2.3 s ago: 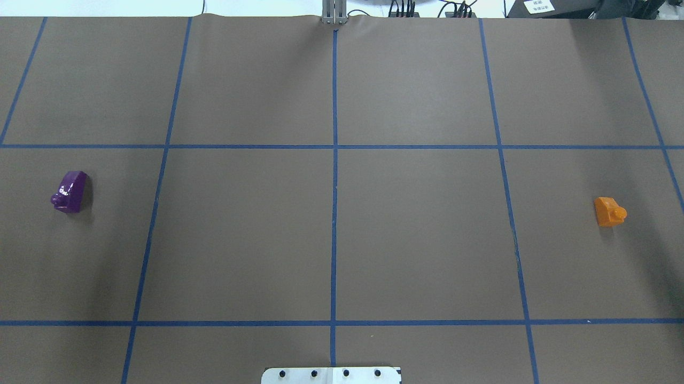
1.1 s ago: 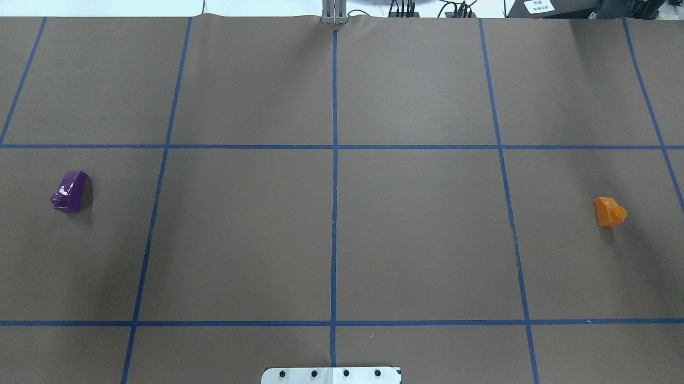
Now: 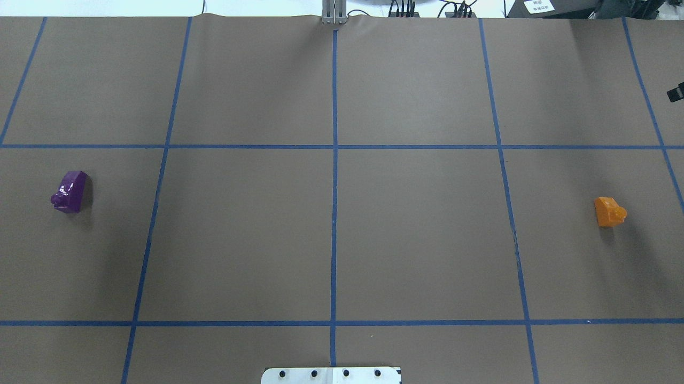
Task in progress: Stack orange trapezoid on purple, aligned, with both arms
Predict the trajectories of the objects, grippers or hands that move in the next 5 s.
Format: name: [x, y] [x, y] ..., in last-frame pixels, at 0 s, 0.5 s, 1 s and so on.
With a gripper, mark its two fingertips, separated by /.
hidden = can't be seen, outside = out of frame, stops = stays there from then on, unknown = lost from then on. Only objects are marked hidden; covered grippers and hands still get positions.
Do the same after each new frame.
purple trapezoid block: [69, 192] [69, 192] [69, 192] [69, 192] [69, 192] [78, 184] [91, 171] [119, 159] [222, 174] [302, 196] [314, 207]
robot's left gripper: outside outside/[4, 112] [33, 158]/[70, 158] [50, 184]/[87, 186] [52, 194]/[86, 197] [61, 198]/[81, 199] [68, 190]/[83, 191] [111, 163]/[127, 164] [230, 183]/[246, 185] [303, 205]/[319, 206] [318, 227]/[334, 228]
robot's right gripper: [668, 98]/outside [633, 114]/[670, 98] [632, 115]/[669, 100] [632, 115]/[669, 100] [630, 116]/[667, 101] [629, 117]/[665, 102] [628, 118]/[664, 103] stops

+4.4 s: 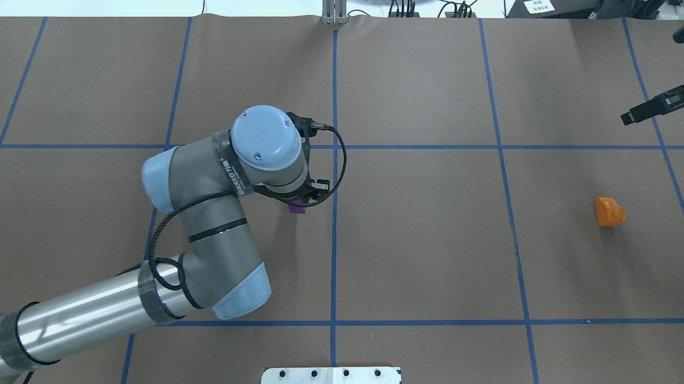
purple trapezoid block: [298, 193] [311, 204] [323, 214] [332, 222] stops
robot's left gripper: [292, 198]/[307, 200] [316, 222]/[332, 224] [322, 231]/[337, 232] [326, 230]/[341, 232] [325, 230]/[342, 232] [316, 224]/[356, 228] [255, 205]/[302, 215] [107, 151]/[152, 172] [30, 120]/[73, 146] stops
robot's right gripper: [624, 120]/[661, 105] [624, 121]/[660, 106] [624, 121]/[660, 106] [624, 121]/[661, 106] [624, 121]/[661, 106] [624, 122]/[661, 108] [632, 142]/[669, 129] [615, 168]/[654, 164] [606, 195]/[645, 192] [599, 206]/[636, 203] [594, 212]/[622, 210]

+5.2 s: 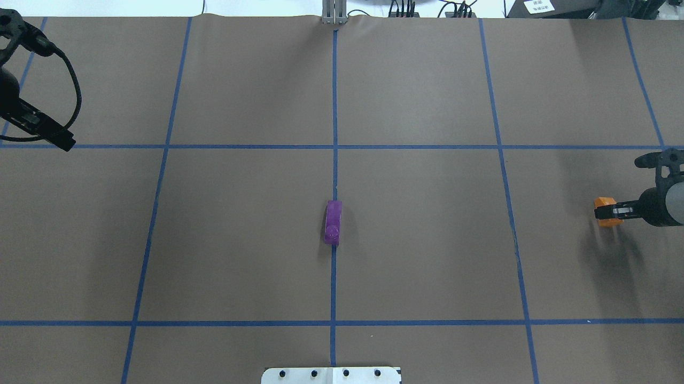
orange trapezoid block: [608, 212] [597, 207] [554, 184] [488, 172] [422, 169] [358, 197] [327, 212] [327, 216] stops
robot's left gripper: [27, 120]/[70, 146] [18, 123]/[63, 147] outside outside outside outside outside outside outside stops
robot's right gripper: [595, 213]/[621, 211] [595, 212]/[608, 210] [547, 182]/[561, 181] [482, 157]/[498, 156] [410, 169]/[427, 169] [343, 201]/[359, 201] [317, 213]/[333, 214] [320, 218]/[336, 220] stops

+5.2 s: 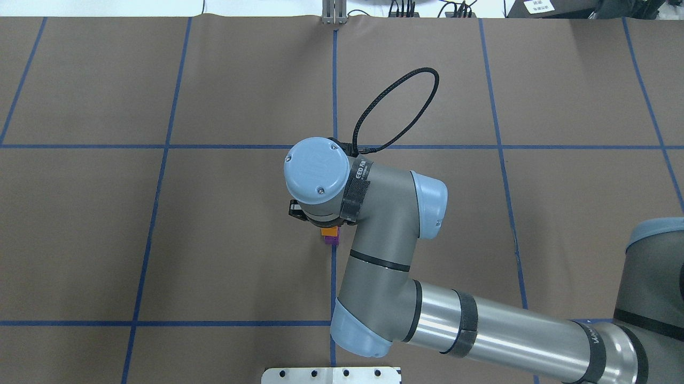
robot's right gripper: [322, 221]/[338, 222] [322, 223]/[338, 224] [326, 226]/[342, 227] [327, 227]/[342, 228] [326, 227]/[342, 227] [325, 228]/[340, 228] [325, 228]/[344, 228] [312, 227]/[354, 225] [322, 191]/[366, 189] [417, 117]/[461, 112] [558, 88]/[599, 74]

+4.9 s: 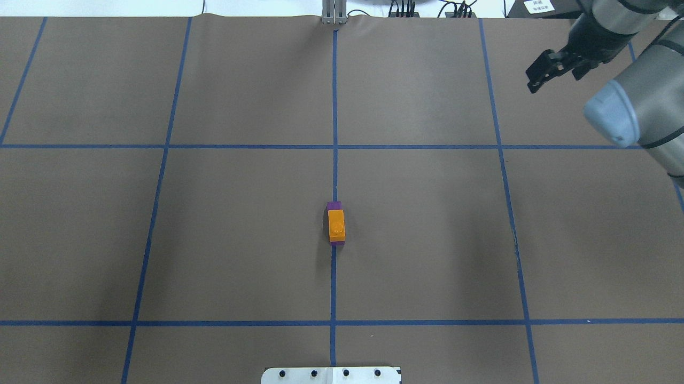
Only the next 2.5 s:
robot's right gripper: [533, 90]/[574, 77] [670, 106]/outside outside outside outside outside

